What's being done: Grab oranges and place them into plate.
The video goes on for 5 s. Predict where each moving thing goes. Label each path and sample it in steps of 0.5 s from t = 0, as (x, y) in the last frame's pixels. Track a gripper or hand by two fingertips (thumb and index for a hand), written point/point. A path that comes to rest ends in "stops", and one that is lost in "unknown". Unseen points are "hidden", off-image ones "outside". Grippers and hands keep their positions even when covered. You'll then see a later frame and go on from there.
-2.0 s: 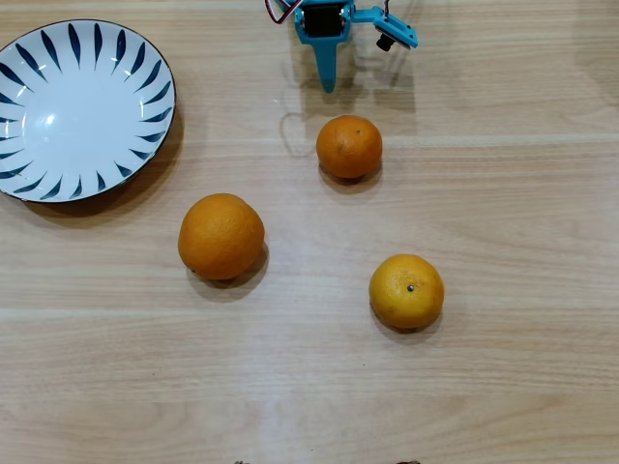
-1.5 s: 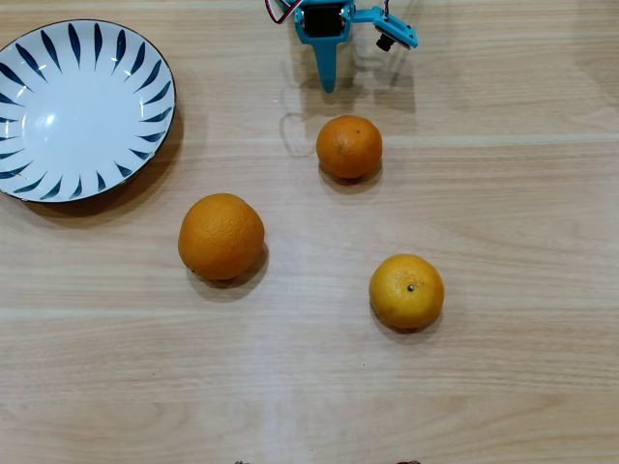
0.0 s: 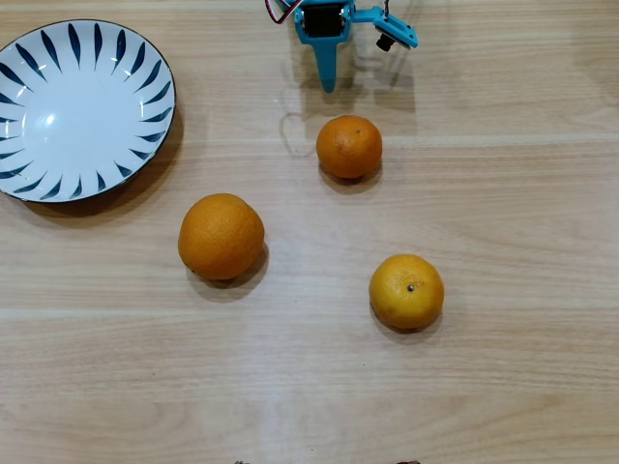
small dark orange: (349, 147) (349, 147) (349, 147) (349, 147) (349, 147) (349, 147) (349, 146) (283, 127) (202, 102) (94, 74) (83, 55)
human hand: outside outside outside outside outside outside outside outside outside (581, 18)/(581, 32) (530, 21)/(555, 12)
gripper: (329, 91)/(329, 91) (335, 67)/(335, 67) (350, 68)/(350, 68) (366, 81)/(358, 114) (366, 103)/(341, 146) (364, 120)/(336, 161) (357, 118)/(331, 146) (353, 113)/(329, 135) (207, 102)/(169, 104) (99, 75)/(60, 63) (115, 60)/(76, 48)

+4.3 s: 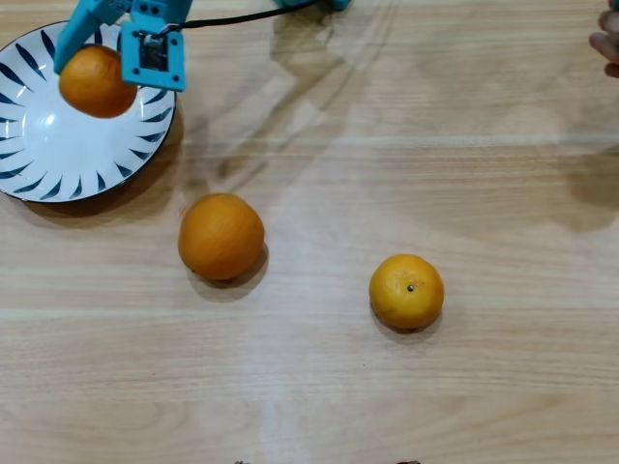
small dark orange: (99, 81) (88, 63) (85, 59) (87, 65) (89, 71) stops
human hand: (602, 17)/(592, 40) (550, 20)/(566, 20) outside outside outside outside outside outside outside outside outside
gripper: (115, 88)/(73, 77) (115, 60)/(80, 50) (133, 53)/(73, 38) (163, 86)/(159, 85) (340, 144)/(339, 144) (363, 245)/(363, 245) (401, 269)/(388, 275) (466, 255)/(399, 260) (437, 266)/(379, 264) (450, 299)/(390, 302) (438, 297)/(398, 298)

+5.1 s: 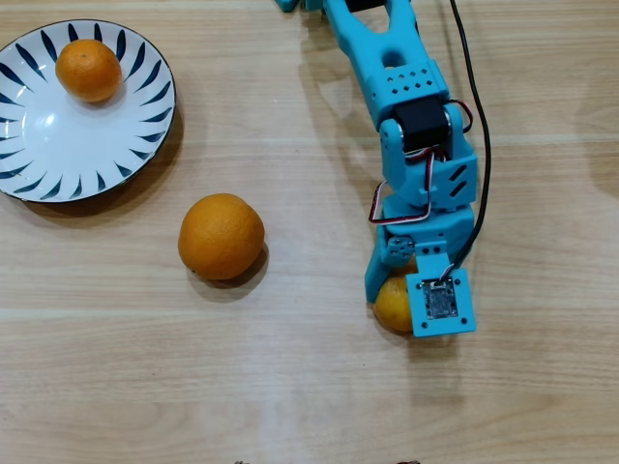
yellowish orange: (410, 295) (424, 279) (218, 150) (139, 100) (138, 101) (133, 102) stops
large orange: (221, 237) (221, 237) (221, 237) (221, 237) (221, 237) (221, 237) (221, 237) (221, 238) (219, 244) (217, 249) (213, 243)
gripper: (437, 297)/(399, 298) (441, 282)/(402, 291) (223, 155)/(179, 158) (151, 98)/(112, 94) (163, 116)/(121, 110) (178, 114)/(122, 109) (282, 126)/(280, 126) (294, 189)/(239, 191) (271, 230)/(213, 229) (263, 246)/(208, 245) (258, 228)/(200, 226)

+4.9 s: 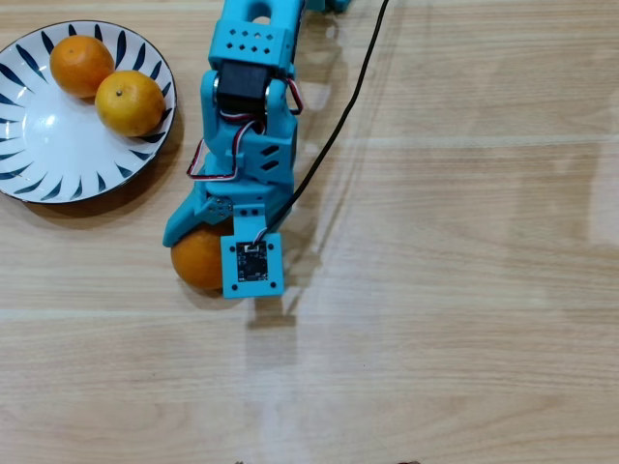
large orange: (214, 247) (211, 232) (209, 225) (217, 223) (107, 148) (28, 102) (10, 113) (11, 113) (15, 114) (11, 128) (8, 127)
gripper: (258, 246)/(202, 243) (257, 212)/(199, 208) (253, 215)/(206, 211) (251, 215)/(205, 213) (138, 147)/(79, 142) (60, 108)/(7, 93) (71, 120)/(8, 104) (71, 122)/outside (217, 138)/(216, 138) (319, 111)/(319, 111) (329, 107)/(329, 107)

